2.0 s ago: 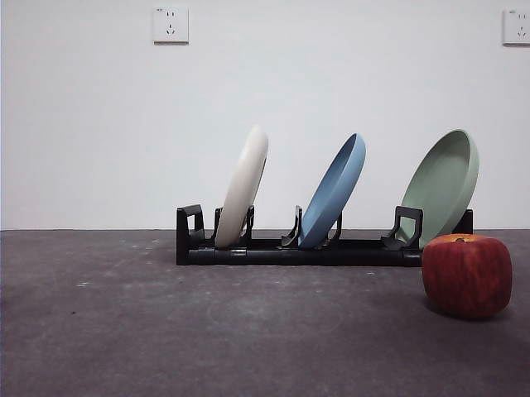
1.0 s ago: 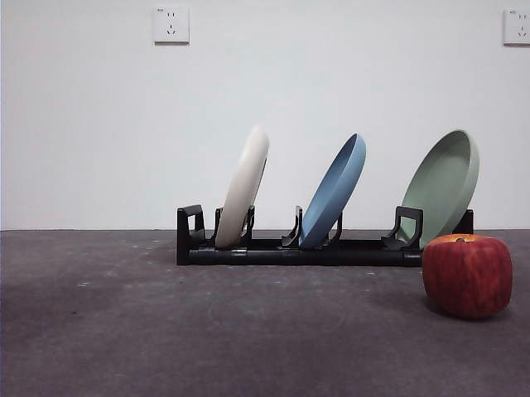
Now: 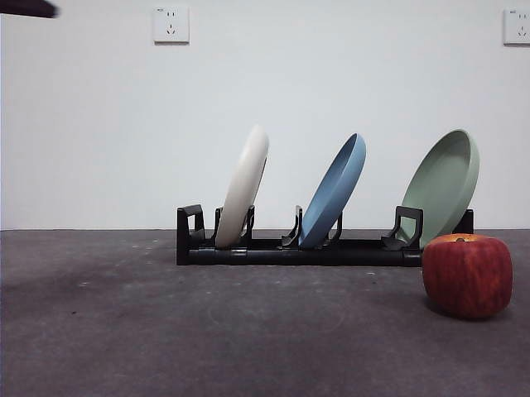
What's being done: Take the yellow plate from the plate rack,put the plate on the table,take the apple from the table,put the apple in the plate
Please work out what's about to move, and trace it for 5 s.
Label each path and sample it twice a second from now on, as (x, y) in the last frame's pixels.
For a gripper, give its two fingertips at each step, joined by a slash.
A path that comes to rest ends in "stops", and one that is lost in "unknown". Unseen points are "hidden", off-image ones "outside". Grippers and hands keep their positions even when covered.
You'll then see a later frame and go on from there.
pale cream plate: (243, 187) (243, 187) (243, 187) (243, 187) (243, 167) (225, 102) (218, 128) (255, 275) (266, 299) stops
left gripper: (57, 12)/(101, 0) (199, 69)/(244, 29) (228, 132)/(267, 109) (247, 151)/(269, 146) (249, 122)/(263, 124) (235, 54)/(248, 57) (237, 103)/(246, 115) (265, 277)/(272, 308) (276, 290)/(284, 351) (295, 39)/(325, 51) outside
right gripper: outside outside outside outside outside outside outside outside outside (500, 30)/(528, 54) (426, 219)/(496, 218)

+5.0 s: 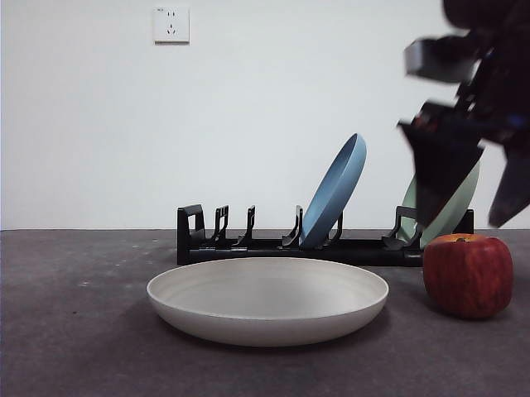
red apple: (467, 275) (467, 267) (431, 213) (311, 170) (292, 243) (276, 271) (279, 271) (273, 271) stops
right gripper: (422, 227)/(494, 225) (430, 286)/(504, 269) (394, 226)/(467, 211) (271, 179)/(342, 177) (255, 257)/(327, 245) (244, 294)/(322, 281) (257, 204)/(339, 210) (431, 58)/(505, 103) outside outside outside

